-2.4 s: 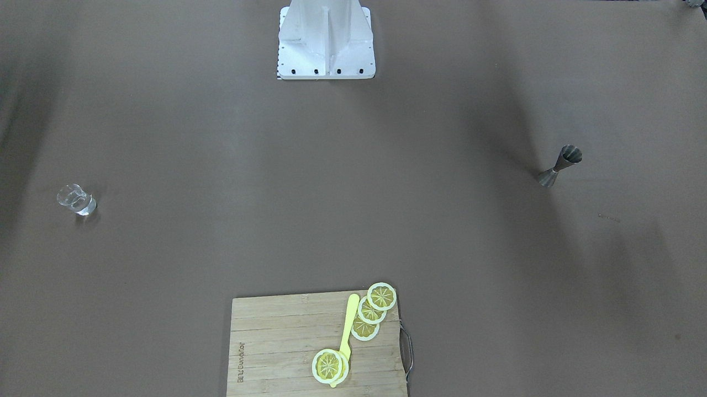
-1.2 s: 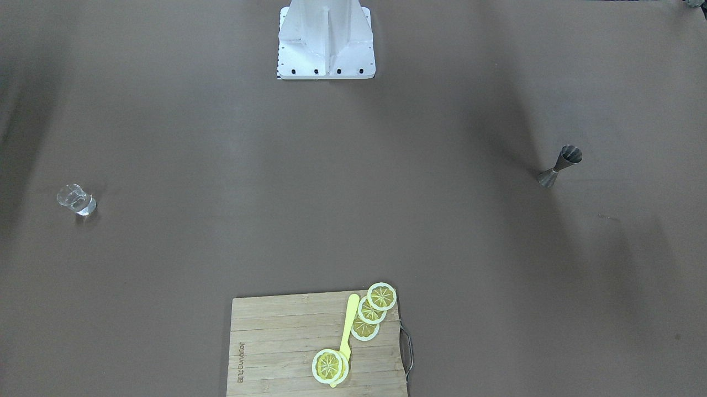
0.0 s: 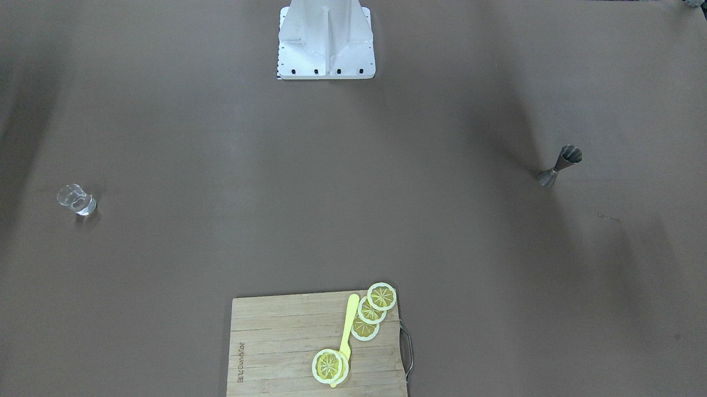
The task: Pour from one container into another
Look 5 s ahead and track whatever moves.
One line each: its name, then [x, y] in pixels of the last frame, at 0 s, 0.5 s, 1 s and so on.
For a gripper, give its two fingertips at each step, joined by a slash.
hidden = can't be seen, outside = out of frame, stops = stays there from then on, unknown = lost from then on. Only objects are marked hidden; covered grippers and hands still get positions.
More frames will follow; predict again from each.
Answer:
robot's left gripper: outside outside outside outside outside outside outside/[697, 115] [649, 80]/[623, 95] [607, 75]/[577, 85] [574, 77]/[546, 85] [541, 71]/[514, 78]

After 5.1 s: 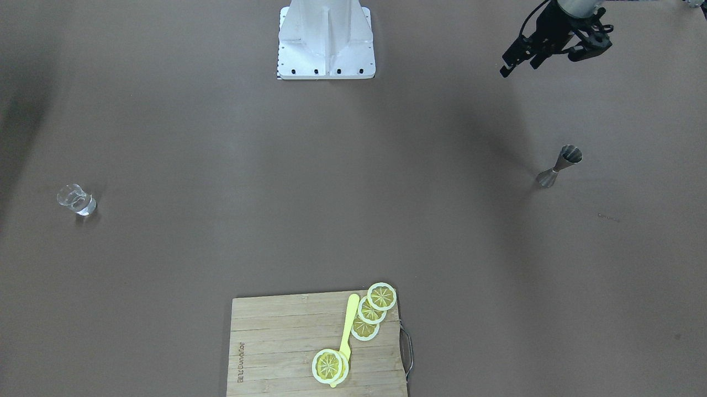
robot's left gripper: [531, 68]/[504, 75] [528, 72]/[498, 78] [551, 98]/[519, 104] [569, 119]/[535, 127] [573, 127]/[537, 135] [568, 137]/[535, 146] [569, 145]/[536, 154] [566, 153]/[534, 162] [570, 156]/[538, 165] stops
robot's right gripper: outside outside outside outside outside outside outside [6, 157]/outside [13, 154]/outside [13, 157]/outside [18, 149]/outside

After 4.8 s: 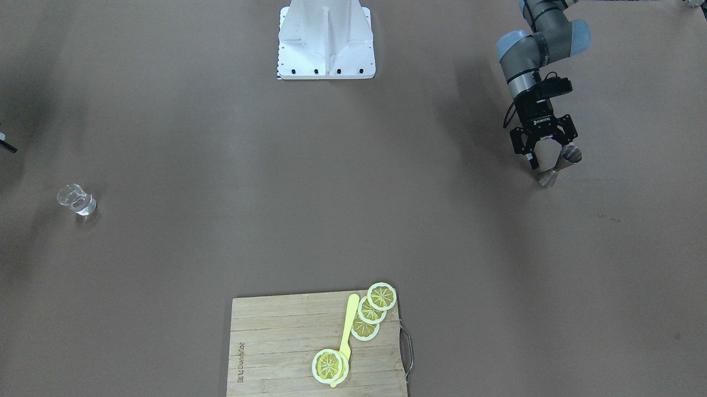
steel double-cone jigger: [560, 165] [560, 165] [560, 165] [560, 165] [559, 165] [551, 163] [542, 161] [530, 158] [471, 153] [412, 147] [354, 141]
robot's left gripper: [569, 161]/[538, 169] [572, 163]/[541, 171] [572, 166]/[542, 173] [571, 168]/[546, 174] [565, 172]/[556, 175] [575, 171]/[568, 173] [578, 169]/[569, 172] [533, 169]/[524, 168] [474, 166]/[465, 164] [400, 161]/[393, 157] [340, 152]/[334, 146]
robot's right gripper: [16, 153]/outside [19, 141]/outside [15, 146]/outside [24, 159]/outside [34, 167]/outside [44, 166]/[11, 196] [53, 162]/[26, 192] [58, 166]/[34, 196] [60, 169]/[39, 199] [62, 177]/[41, 207] [64, 182]/[43, 213]

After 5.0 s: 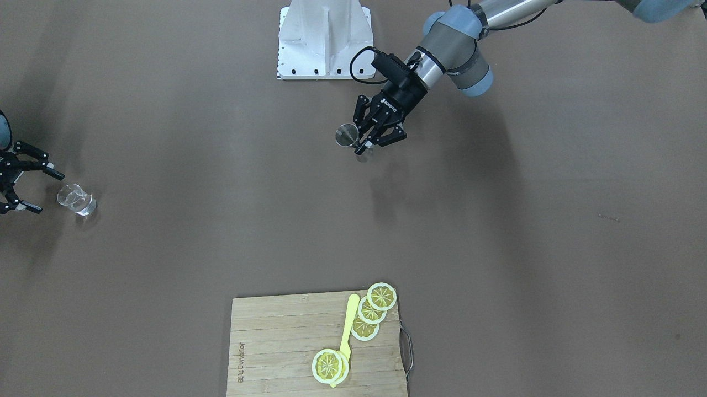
steel double-cone jigger: [355, 141] [340, 136] [326, 131] [327, 129] [328, 127] [331, 125] [336, 125] stops
robot's left gripper: [341, 152]/[335, 146] [332, 151]/[327, 144] [327, 144]/[323, 137] [327, 141]/[323, 133] [328, 139]/[324, 131] [329, 138]/[325, 130] [334, 137]/[330, 129] [338, 139]/[334, 131] stops
robot's right gripper: [64, 182]/[43, 212] [68, 186]/[46, 218] [70, 189]/[48, 221] [73, 191]/[51, 223] [75, 190]/[54, 222] [77, 188]/[57, 220] [82, 188]/[61, 220] [85, 188]/[64, 220] [87, 190]/[68, 220] stops

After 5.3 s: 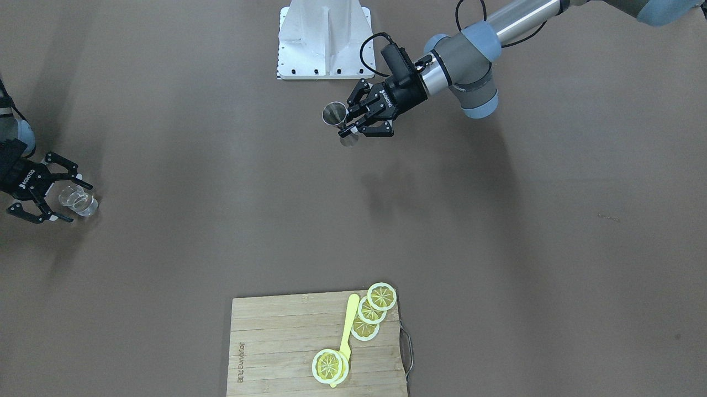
small clear glass cup: [78, 201] [78, 201] [77, 201] [77, 200] [76, 200] [77, 200] [78, 201] [83, 200] [91, 199] [99, 197] [115, 197]
robot's right gripper: [92, 190]/[73, 220] [93, 191]/[75, 220] [95, 191]/[76, 220] [95, 191]/[78, 220] [96, 193]/[80, 219] [96, 197]/[85, 216] [96, 197]/[85, 215] [101, 197]/[90, 216] [111, 197]/[100, 217] [120, 195]/[109, 216] [137, 194]/[126, 215]

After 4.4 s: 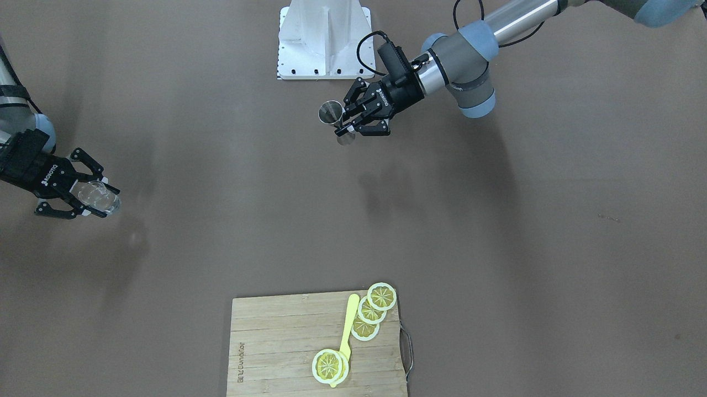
steel double-cone jigger: [337, 121] [336, 121] [334, 123] [327, 126] [321, 130] [315, 132] [310, 132] [308, 132] [306, 131] [303, 132] [298, 135]
small clear glass cup: [97, 197] [113, 197] [132, 184] [159, 150] [186, 115] [207, 93] [212, 101] [220, 103] [229, 106] [234, 108] [235, 110]
robot's left gripper: [336, 134]/[332, 126] [335, 134]/[331, 126] [334, 134]/[330, 126] [326, 139]/[322, 131] [317, 144]/[313, 137] [313, 144]/[309, 137] [309, 144]/[306, 137] [306, 144]/[302, 136] [304, 144]/[301, 136] [296, 145]/[293, 137] [289, 148]/[286, 140]
robot's right gripper: [119, 196]/[107, 216] [134, 194]/[123, 215] [156, 194]/[147, 216] [183, 156]/[178, 178] [213, 101]/[212, 124] [222, 99]/[219, 122] [225, 104]/[222, 128] [241, 108]/[237, 131] [245, 112]/[241, 134] [249, 111]/[245, 134] [251, 109]/[248, 132]

